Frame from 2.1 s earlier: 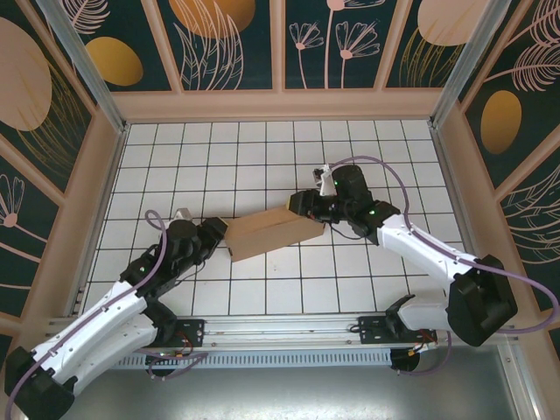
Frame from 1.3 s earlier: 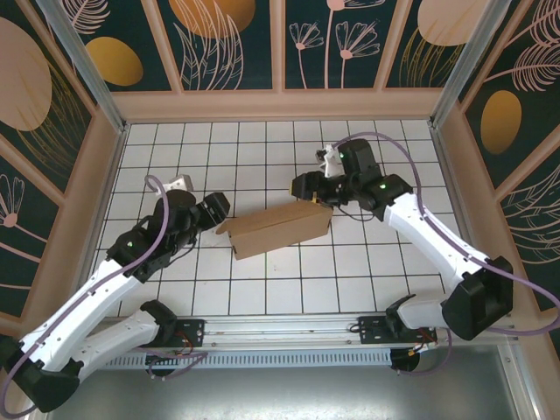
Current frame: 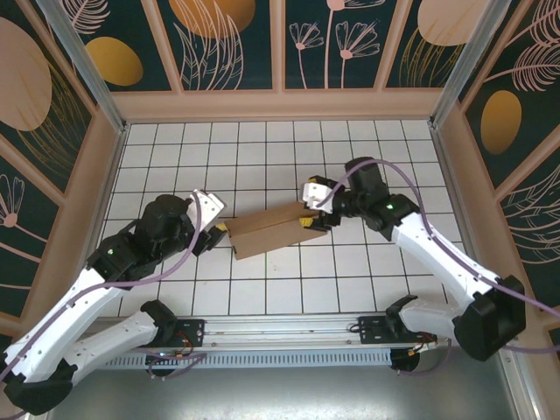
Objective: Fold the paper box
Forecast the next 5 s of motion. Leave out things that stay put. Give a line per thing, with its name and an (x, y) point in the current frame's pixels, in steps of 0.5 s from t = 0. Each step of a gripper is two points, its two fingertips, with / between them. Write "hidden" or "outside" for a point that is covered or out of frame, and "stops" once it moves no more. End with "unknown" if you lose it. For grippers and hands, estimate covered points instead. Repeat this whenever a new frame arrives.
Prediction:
brown cardboard box: (279, 228) (279, 228) (279, 228) (279, 228) (280, 224) (284, 209) (285, 203) stops
robot's left gripper: (205, 208)/(222, 224) (195, 192)/(216, 207) (194, 196)/(214, 211) (196, 195)/(216, 210) (194, 196)/(215, 210) (196, 190)/(217, 204) (202, 191)/(225, 206) (219, 191)/(237, 209) (214, 185)/(227, 201) (216, 187)/(226, 204) (222, 187)/(227, 197)
robot's right gripper: (301, 219)/(304, 191) (283, 238)/(281, 210) (279, 233)/(278, 206) (281, 229)/(281, 201) (282, 225)/(283, 204) (286, 203)/(288, 186) (287, 209)/(288, 186) (292, 188)/(300, 165) (313, 194)/(324, 175) (325, 208)/(336, 191) (326, 213)/(337, 197)

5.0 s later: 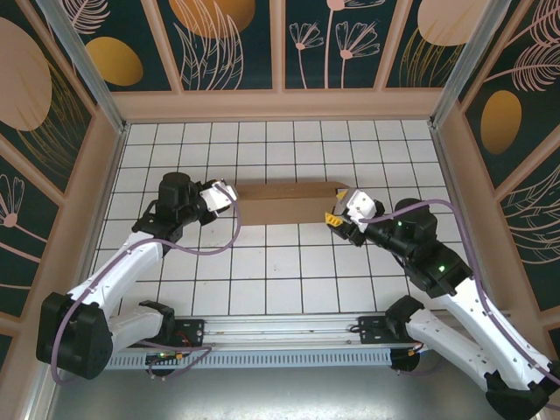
robot's left gripper: (222, 187)/(227, 197) (226, 189)/(227, 192) (227, 187)/(227, 187) (222, 184)/(223, 185) (222, 183)/(222, 183) (222, 184)/(223, 184) (223, 185)/(223, 185) (225, 180)/(225, 180) (227, 181)/(227, 181) (229, 186)/(229, 186) (229, 186)/(229, 187)
robot's right gripper: (326, 213)/(337, 197) (325, 213)/(335, 199) (333, 202)/(344, 189) (350, 183)/(360, 167) (337, 190)/(344, 177) (337, 189)/(339, 183) (336, 186)/(336, 186) (331, 185)/(331, 185) (331, 174)/(331, 174) stops

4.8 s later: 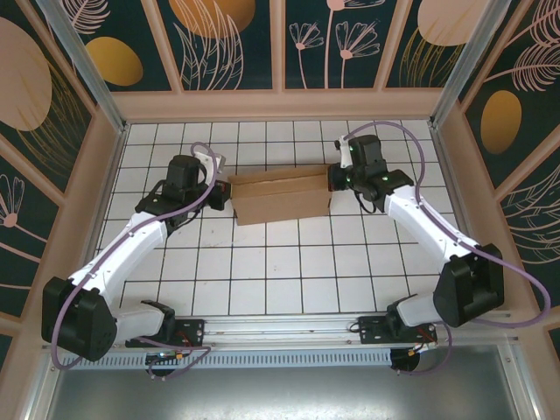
robot's left gripper: (229, 187)/(229, 187) (229, 186)/(229, 186) (228, 186)/(228, 186) (228, 183)/(228, 183) (229, 183)/(229, 183) (227, 187)/(227, 187) (228, 190)/(228, 190) (228, 191)/(228, 191) (229, 190)/(229, 190) (229, 191)/(230, 191) (227, 195)/(238, 197)
robot's right gripper: (331, 172)/(331, 172) (330, 172)/(330, 172) (331, 176)/(332, 176) (332, 177)/(332, 177) (331, 178)/(332, 178) (330, 178)/(330, 178) (330, 183)/(330, 183) (325, 188)/(330, 188) (326, 184)/(340, 184) (329, 184)/(337, 186) (330, 185)/(338, 188)

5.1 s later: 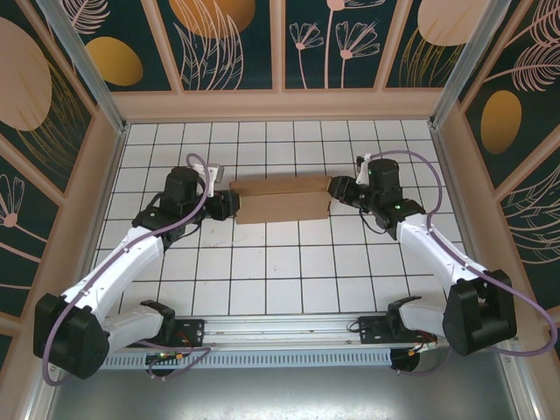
brown cardboard box: (282, 199) (282, 199) (283, 199) (281, 193) (281, 201) (282, 214) (281, 214) (277, 202) stops
robot's left gripper: (229, 197)/(239, 198) (219, 185)/(232, 184) (225, 194)/(235, 192) (228, 192)/(235, 190) (230, 202)/(230, 202) (222, 231)/(232, 227) (229, 219)/(239, 215) (231, 200)/(236, 197) (226, 200)/(238, 194) (165, 158)/(199, 154) (144, 205)/(175, 196)
robot's right gripper: (330, 185)/(338, 188) (330, 185)/(338, 188) (329, 186)/(338, 190) (328, 182)/(333, 184) (330, 201)/(332, 201) (327, 228)/(338, 230) (325, 212)/(334, 215) (319, 203)/(325, 205) (319, 199)/(331, 204) (349, 152)/(379, 155) (373, 196)/(404, 199)

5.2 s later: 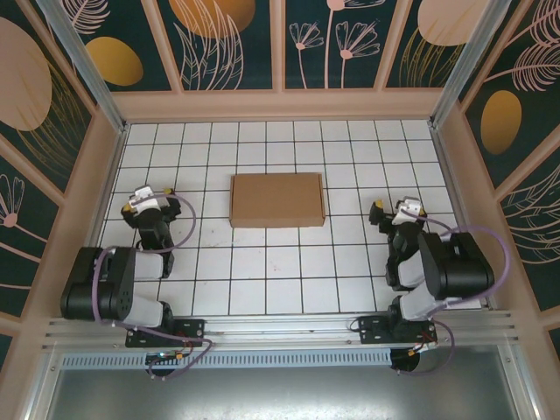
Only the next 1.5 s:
robot's left gripper: (134, 202)/(164, 190) (151, 193)/(182, 188) stops
robot's right gripper: (382, 200)/(412, 205) (377, 186)/(407, 189) stops

